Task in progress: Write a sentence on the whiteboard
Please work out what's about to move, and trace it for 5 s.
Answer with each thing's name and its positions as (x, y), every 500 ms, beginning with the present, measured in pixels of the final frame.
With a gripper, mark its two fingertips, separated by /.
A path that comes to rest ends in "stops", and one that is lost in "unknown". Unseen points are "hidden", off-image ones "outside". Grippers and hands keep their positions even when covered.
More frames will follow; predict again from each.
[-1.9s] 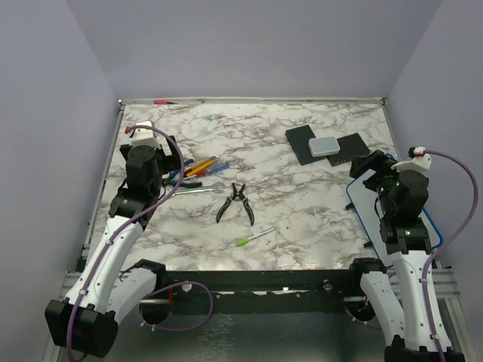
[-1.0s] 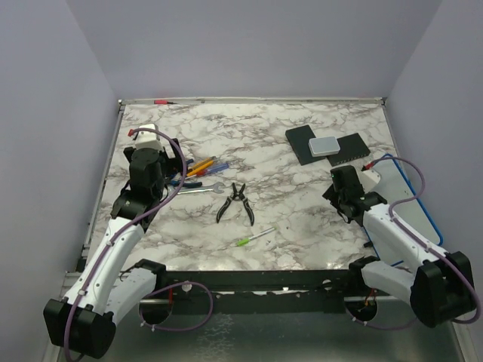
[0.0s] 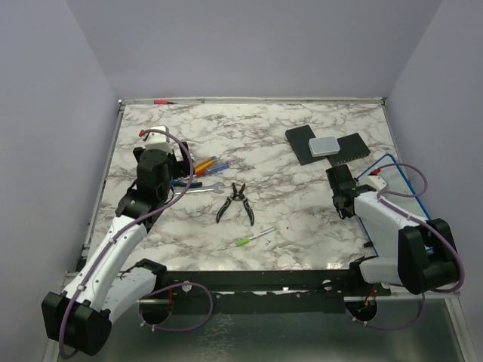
blue-framed whiteboard: (392, 212) (392, 211) (390, 209) (379, 199) (360, 186) (331, 172) (307, 167) (298, 167) stops
robot's left gripper: (159, 158)/(188, 155) (160, 158)/(189, 155) (161, 158)/(190, 156) (162, 158)/(190, 156) (164, 159)/(192, 157) (165, 159)/(193, 158) (165, 159)/(193, 158) (169, 160)/(197, 160) (217, 185)/(239, 199) (245, 224)/(255, 245) (245, 231)/(251, 242)
robot's right gripper: (345, 200)/(352, 208) (350, 201)/(354, 206) (353, 204)/(353, 204) (344, 201)/(345, 202) (318, 196)/(318, 197) (291, 193)/(292, 193) (269, 192)/(270, 192) (252, 189)/(268, 189) (271, 180)/(291, 182) (295, 177)/(314, 177) (295, 181)/(313, 180)

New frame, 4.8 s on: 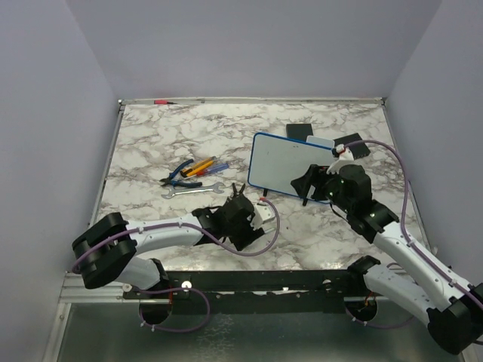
white marker: (258, 235) hidden hidden (267, 220) hidden hidden hidden hidden (276, 210) (276, 204) (275, 195)
green marker cap: hidden hidden hidden hidden hidden hidden hidden hidden (260, 207) (259, 200) (257, 191)
robot's left gripper: (245, 229)/(251, 242) (246, 231)/(251, 241) (251, 239)/(252, 240) (255, 228)/(255, 228) (261, 233)/(261, 233) (262, 235)/(262, 235) (262, 235)/(262, 235) (262, 235)/(262, 235) (247, 202)/(261, 223) (251, 182)/(262, 192) (261, 187)/(263, 194)
robot's right gripper: (293, 182)/(311, 181) (300, 180)/(318, 178) (308, 180)/(327, 178) (299, 193)/(318, 190) (277, 220)/(283, 215) (268, 231)/(272, 226) (264, 233)/(266, 230) (265, 232)/(265, 231) (272, 214)/(273, 214) (274, 196)/(274, 196) (276, 194)/(276, 193)

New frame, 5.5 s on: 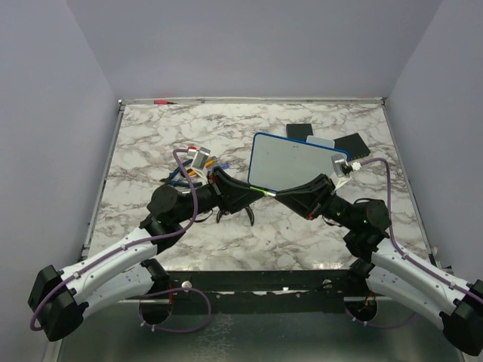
white marker: (275, 195) (279, 199) (285, 198) (292, 190) (299, 184) (301, 186) (299, 187) (299, 188) (302, 188) (303, 188) (300, 189)
green marker cap: (258, 191) (258, 194) (250, 184) hidden hidden hidden hidden (255, 264) stops
robot's left gripper: (263, 189)/(264, 192) (263, 192)/(263, 192) (250, 175)/(250, 175) (245, 180)/(246, 180) (256, 243)/(257, 243) (257, 258)/(258, 259) (250, 250)/(262, 256) (241, 222)/(262, 232) (221, 182)/(242, 189) (226, 149)/(244, 160) (243, 155)/(255, 166)
robot's right gripper: (276, 193)/(276, 192) (278, 197)/(278, 196) (290, 195)/(290, 194) (296, 187)/(296, 186) (302, 183)/(302, 183) (302, 184)/(303, 184) (301, 186)/(302, 186) (300, 187)/(301, 186) (302, 188)/(303, 188) (304, 186)/(304, 186) (298, 188)/(299, 188)

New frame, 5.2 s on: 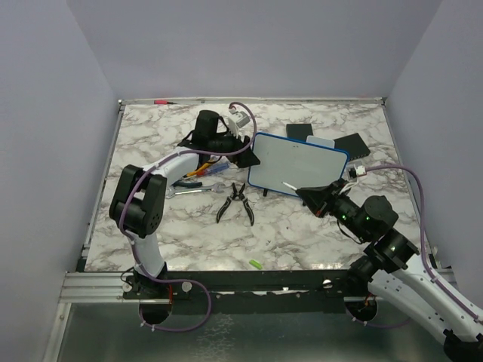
white marker: (298, 190) (297, 191) (295, 192) (286, 186) (278, 174) (271, 165) (270, 164) stops
robot's left gripper: (250, 152)/(259, 160) (255, 157)/(258, 160) (250, 171)/(253, 175) (251, 166)/(254, 169) stops
robot's right gripper: (298, 189)/(299, 189) (297, 190)/(298, 190) (294, 191)/(295, 191) (285, 185)/(286, 185) (275, 170)/(276, 170) (269, 163)/(270, 162) (268, 159)/(269, 158) (268, 158)/(269, 158) (268, 166)/(269, 166) (266, 163)/(268, 163) (266, 159)/(267, 159)

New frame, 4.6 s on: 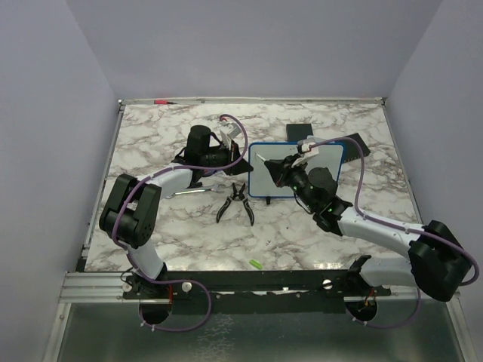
robot's right gripper: (267, 161)/(268, 161) (266, 158)/(267, 158) (273, 155)/(274, 154) (273, 160)/(275, 160) (267, 165)/(268, 165) (265, 168)/(266, 167) (272, 165)/(273, 165) (277, 166)/(278, 165) stops

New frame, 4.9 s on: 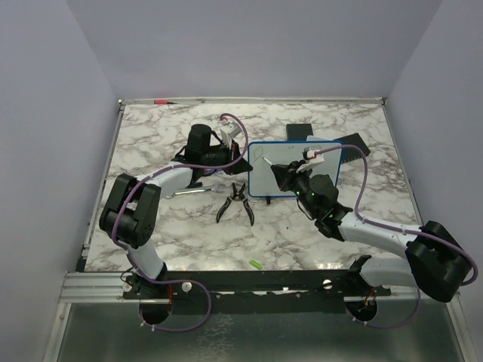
white marker: (274, 167) (276, 168) (276, 169) (275, 170) (277, 168) (280, 167) (282, 168) stops
robot's right gripper: (275, 164)/(276, 164) (276, 165)/(277, 165) (275, 166)/(276, 166) (275, 167)/(276, 167) (277, 165)/(278, 165) (280, 164)/(281, 164) (282, 166)/(284, 165) stops

